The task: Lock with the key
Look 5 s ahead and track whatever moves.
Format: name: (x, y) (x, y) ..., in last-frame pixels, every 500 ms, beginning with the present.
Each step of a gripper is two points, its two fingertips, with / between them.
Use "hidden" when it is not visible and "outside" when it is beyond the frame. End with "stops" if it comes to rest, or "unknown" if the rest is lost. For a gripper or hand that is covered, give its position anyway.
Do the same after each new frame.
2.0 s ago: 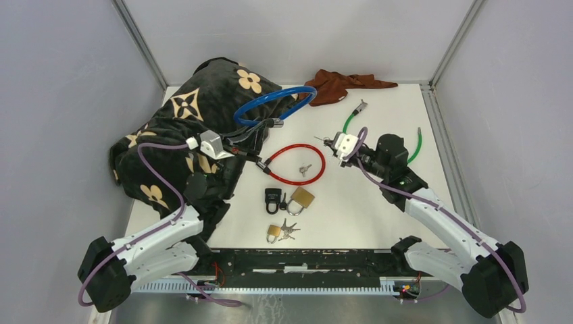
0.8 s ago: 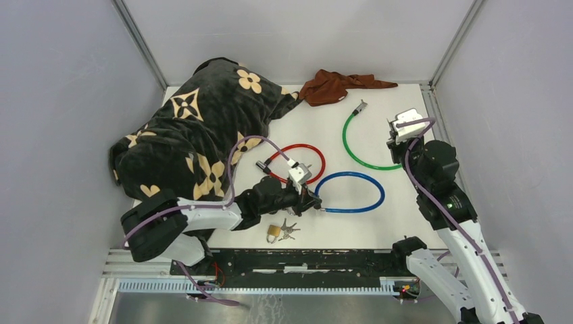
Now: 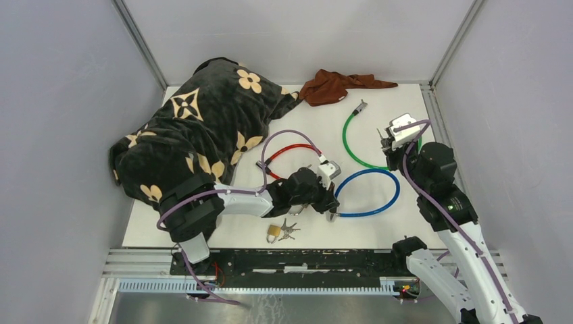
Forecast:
green cable lock: (380, 139) (380, 139) (380, 139) (380, 139) (380, 138) (380, 136) (375, 138) (365, 145) (355, 151) (346, 158) (336, 164)
silver keys for blue lock: (381, 135) (372, 155) (361, 189) (356, 205) stops
robot's left gripper: (338, 203)/(339, 203) (332, 199)/(340, 206) (318, 190)/(331, 202) (293, 184)/(309, 196) (265, 172)/(283, 178) (259, 170)/(276, 174) (268, 166)/(285, 171) (329, 149)/(346, 161) (355, 143)/(359, 146) (329, 145)/(330, 146) (307, 156)/(307, 156)
robot's right gripper: (383, 140)/(383, 140) (376, 154)/(376, 154) (360, 194)/(360, 194) (351, 188)/(362, 184) (346, 157)/(359, 150) (349, 155)/(349, 155) (351, 122)/(351, 122) (358, 120)/(358, 120) (358, 121)/(358, 121) (340, 138)/(353, 125) (347, 152)/(361, 125)

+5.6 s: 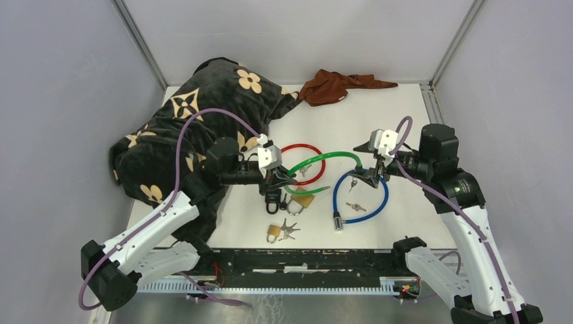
green cable lock: (324, 172) (323, 166) (321, 161) (320, 156) (318, 150) (317, 145) (315, 139) (314, 134) (312, 128) stops
silver keys for green lock: (353, 184) (348, 182) (343, 180) (338, 178) (333, 176) (328, 173) (323, 171) (318, 169) (314, 167) stops
robot's left gripper: (297, 179)/(297, 179) (296, 180)/(296, 181) (283, 175)/(289, 186) (271, 177)/(279, 188) (280, 178)/(281, 179) (299, 160)/(299, 161) (297, 152)/(297, 154) (300, 154)/(301, 155) (300, 153)/(301, 154) (306, 152)/(306, 153) (312, 145)/(313, 147)
robot's right gripper: (348, 172)/(353, 149) (347, 161)/(347, 160) (343, 151)/(344, 149) (339, 142)/(340, 141) (337, 140)/(338, 138) (337, 123)/(338, 122) (336, 124)/(337, 123) (334, 125)/(335, 124) (334, 127)/(334, 125) (337, 127)/(338, 126) (347, 120)/(347, 119)

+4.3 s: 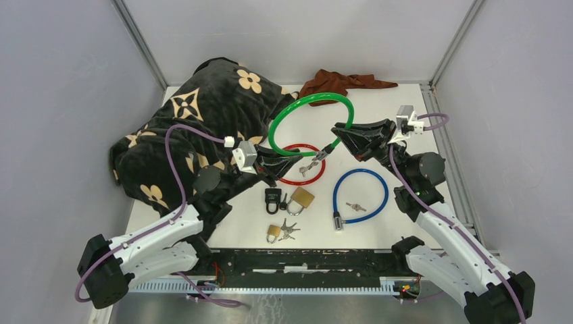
green cable lock: (312, 125) (313, 125) (314, 124) (315, 124) (316, 123) (317, 122) (318, 122) (319, 121) stops
robot's left gripper: (301, 152)/(302, 153) (309, 151)/(310, 152) (318, 141)/(318, 143) (320, 140)/(321, 141) (316, 136)/(317, 137) (316, 131)/(319, 137) (315, 127)/(325, 149) (314, 146)/(322, 168) (315, 149)/(319, 160) (317, 154)/(317, 154) (319, 155)/(319, 155)
robot's right gripper: (334, 126)/(335, 125) (342, 123)/(343, 122) (352, 116)/(352, 115) stops

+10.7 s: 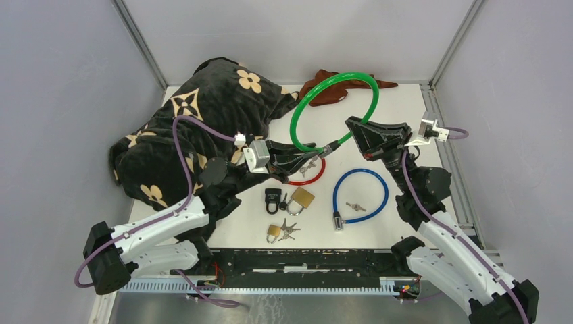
green cable lock: (334, 113) (332, 117) (330, 121) (328, 124) (326, 128) (324, 132) (322, 136) (320, 140) (318, 144) (316, 148) (317, 154)
robot's left gripper: (317, 147)/(318, 148) (318, 149)/(318, 150) (317, 149)/(318, 152) (311, 153)/(320, 176) (317, 152)/(325, 172) (320, 155)/(322, 160) (317, 156)/(317, 157) (310, 164)/(311, 165) (311, 165)/(315, 175) (303, 149)/(310, 168) (313, 153)/(315, 169)
robot's right gripper: (350, 117)/(351, 117) (350, 120)/(351, 119) (348, 119)/(350, 118) (348, 116)/(349, 116) (345, 118)/(346, 117) (344, 119)/(345, 118) (345, 121)/(346, 120) (343, 128)/(344, 127) (340, 122)/(341, 121) (340, 124)/(341, 122) (337, 132)/(338, 130)

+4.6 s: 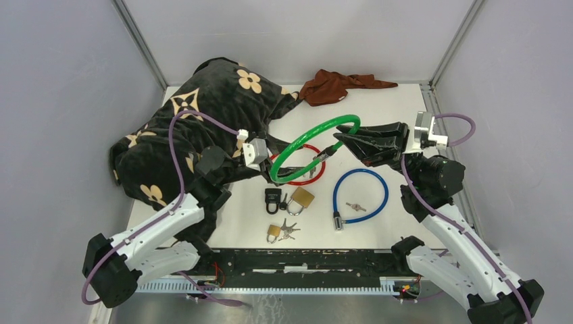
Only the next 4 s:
green cable lock: (315, 149) (318, 155) (320, 160) (325, 167) (330, 166) (334, 163) (342, 166) (372, 172) (388, 175)
silver keys for green lock: (312, 169) (315, 168) (316, 167) hidden hidden (319, 164) (324, 164) (337, 149) (343, 141)
robot's left gripper: (304, 149)/(309, 168) (315, 152)/(317, 166) (318, 157)/(319, 168) (320, 161)/(320, 172) (322, 162)/(322, 162) (317, 163)/(317, 163) (318, 169)/(318, 169) (313, 198)/(313, 198) (302, 167)/(306, 185)
robot's right gripper: (338, 128)/(338, 126) (338, 133)/(339, 131) (338, 134)/(339, 132) (338, 134)/(339, 132) (341, 131)/(342, 129) (338, 127)/(339, 125) (338, 128)/(339, 126) (390, 113)/(392, 111) (361, 114)/(362, 111)

